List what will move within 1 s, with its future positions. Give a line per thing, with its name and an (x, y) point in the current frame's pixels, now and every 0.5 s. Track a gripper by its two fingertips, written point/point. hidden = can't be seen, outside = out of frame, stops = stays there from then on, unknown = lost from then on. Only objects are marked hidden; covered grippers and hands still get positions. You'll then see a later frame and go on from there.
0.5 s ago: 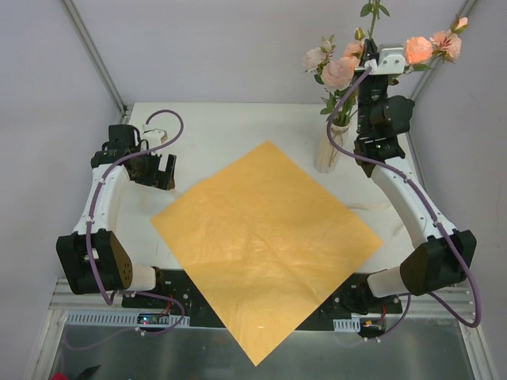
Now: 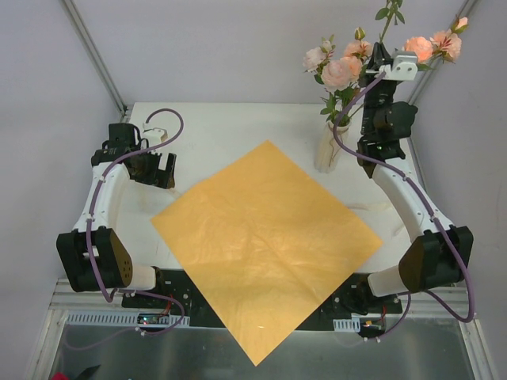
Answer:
peach rose stem with leaves: (390, 13) (362, 49) (368, 46)
robot's right gripper: (379, 42)/(380, 42) (347, 83)/(365, 83) (319, 125)/(351, 125)

